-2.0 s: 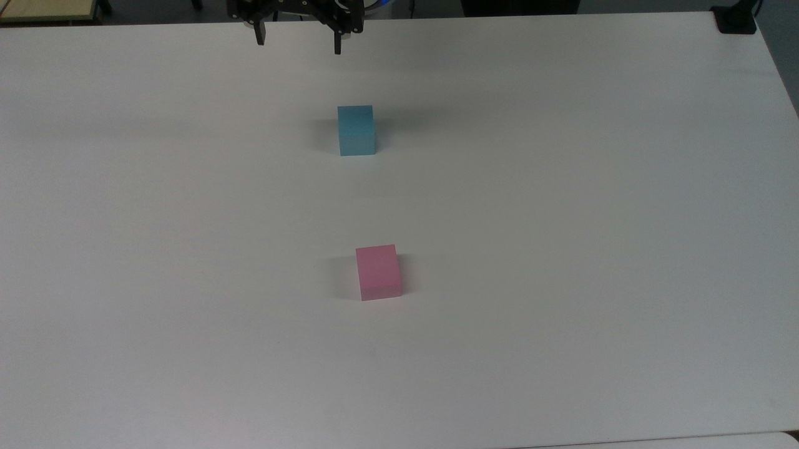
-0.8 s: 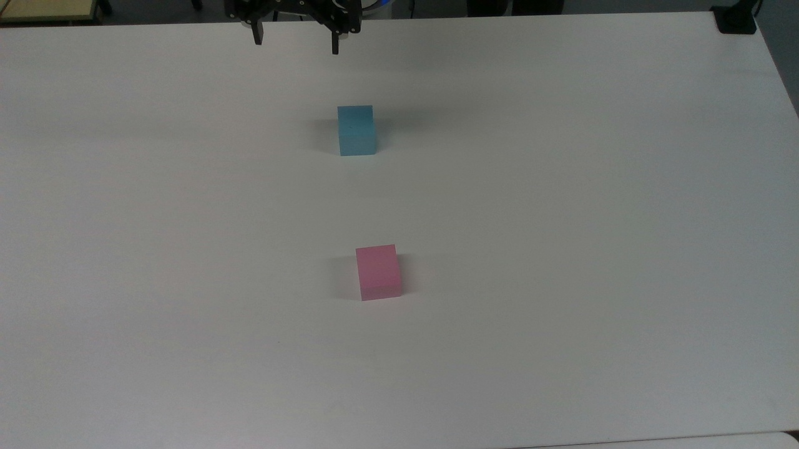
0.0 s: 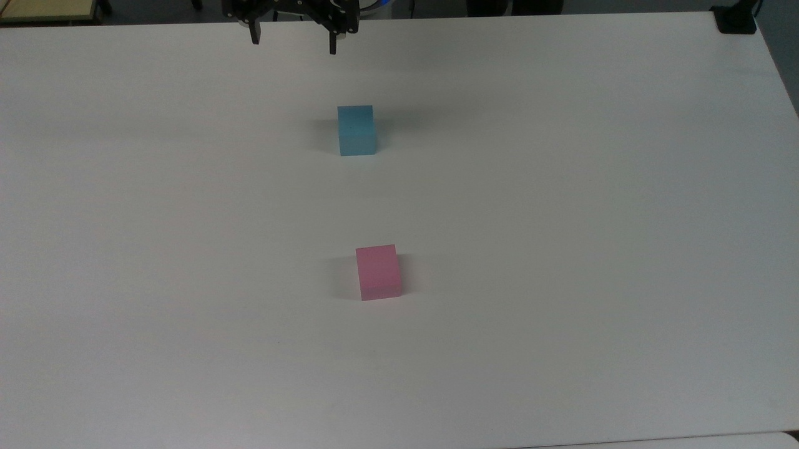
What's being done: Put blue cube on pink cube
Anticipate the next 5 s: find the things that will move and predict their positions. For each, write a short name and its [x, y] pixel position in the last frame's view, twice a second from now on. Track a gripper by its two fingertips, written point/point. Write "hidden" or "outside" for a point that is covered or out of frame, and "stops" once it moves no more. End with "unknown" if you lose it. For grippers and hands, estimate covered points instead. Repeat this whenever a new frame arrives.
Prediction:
black two-finger gripper: [256, 42]/[332, 52] [256, 42]/[332, 52] [256, 42]/[332, 52] [257, 44]/[335, 54] [261, 46]/[337, 55] [266, 47]/[342, 56] [272, 46]/[348, 54] [288, 51]/[359, 56] [312, 64]/[377, 66] [325, 96]/[384, 97] [332, 123]/[385, 123]

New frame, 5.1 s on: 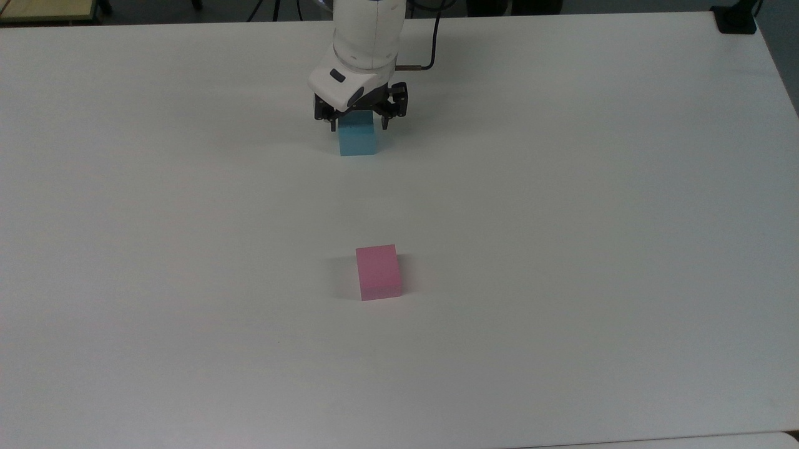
blue cube: [357, 130] [361, 130] [359, 93] [362, 69] [369, 134] [375, 215] [384, 235] [395, 258] [394, 260] [388, 257] [386, 250]
black two-finger gripper: [333, 130]/[385, 128] [342, 128]/[378, 126] [337, 92]/[379, 91] [338, 67]/[387, 67] [345, 129]/[395, 131] [351, 210]/[400, 211] [360, 230]/[408, 231] [372, 254]/[417, 253] [369, 254]/[417, 252] [365, 251]/[410, 248] [356, 243]/[412, 243]

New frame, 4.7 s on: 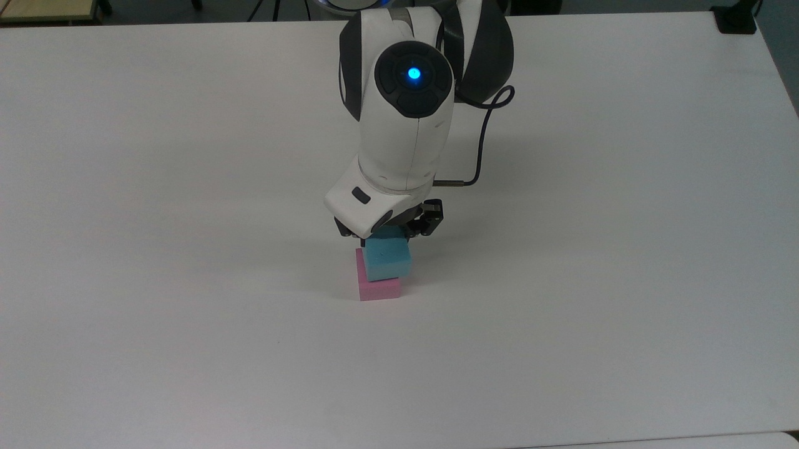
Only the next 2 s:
black two-finger gripper: [363, 246]/[408, 243] [350, 241]/[415, 242] [338, 209]/[407, 214] [295, 90]/[373, 103] [287, 40]/[363, 54]

